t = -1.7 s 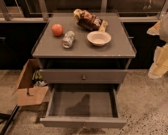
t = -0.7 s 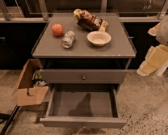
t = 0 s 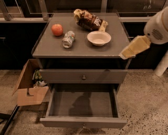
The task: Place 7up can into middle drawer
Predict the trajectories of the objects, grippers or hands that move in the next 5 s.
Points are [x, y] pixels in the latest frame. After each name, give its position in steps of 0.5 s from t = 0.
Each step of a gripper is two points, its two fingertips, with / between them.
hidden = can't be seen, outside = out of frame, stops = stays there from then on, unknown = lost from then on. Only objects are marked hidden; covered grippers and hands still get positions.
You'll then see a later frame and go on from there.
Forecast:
robot gripper with yellow fingers: [121, 57]/[147, 31] [117, 49]/[146, 29] [112, 43]/[143, 28] [107, 39]/[139, 28] [102, 35]/[135, 28] [96, 32]/[129, 27] [93, 30]/[125, 26] [87, 33]/[119, 29] [72, 36]/[104, 34] [62, 37]/[95, 38] [60, 36]/[93, 39]

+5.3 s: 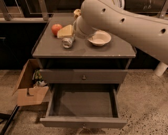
robot gripper with yellow fingers: [58, 36]/[92, 40] [59, 33]/[91, 40] [60, 30]/[90, 40] [60, 27]/[89, 39] [58, 26]/[87, 38] [57, 25]/[86, 37] [56, 28]/[84, 39] [56, 29]/[84, 39] [55, 30]/[83, 40] [55, 32]/[82, 41] [55, 33]/[82, 42]

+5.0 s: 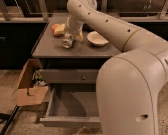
silver 7up can: [69, 40] [69, 40] [69, 40] [67, 39] [67, 39] [67, 39] [71, 39] [75, 43] [79, 46] [83, 50] [86, 53]
robot gripper with yellow fingers: [55, 33]/[82, 42] [53, 34]/[80, 42] [53, 35]/[78, 42] [58, 36]/[74, 40] [60, 37]/[73, 40] [60, 37]/[74, 40] [64, 36]/[77, 40] [68, 40]/[80, 43] [73, 43]/[82, 46] [76, 46]/[86, 49] [78, 49]/[89, 53]

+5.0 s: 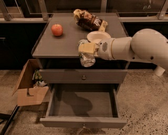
silver 7up can: [86, 53] [85, 54] [85, 61] [86, 70] [86, 78] [84, 87] [82, 95] [82, 97] [82, 98] [81, 100] [81, 101]
robot gripper with yellow fingers: [78, 49]/[89, 53] [78, 50]/[88, 54] [78, 57]/[88, 61] [79, 66]/[88, 69] [79, 74]/[88, 77] [77, 83]/[86, 86] [76, 91]/[85, 94] [76, 94]/[85, 96] [75, 95]/[84, 97] [75, 96]/[84, 99] [76, 97]/[85, 100]

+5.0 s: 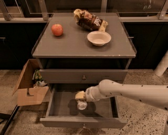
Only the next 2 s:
silver 7up can: [81, 101] [82, 102] [83, 103] [83, 105] [83, 105]
robot gripper with yellow fingers: [76, 97]/[85, 100] [77, 98]/[86, 101] [78, 100]/[87, 103] [78, 101]/[87, 104] [78, 102]/[88, 104]

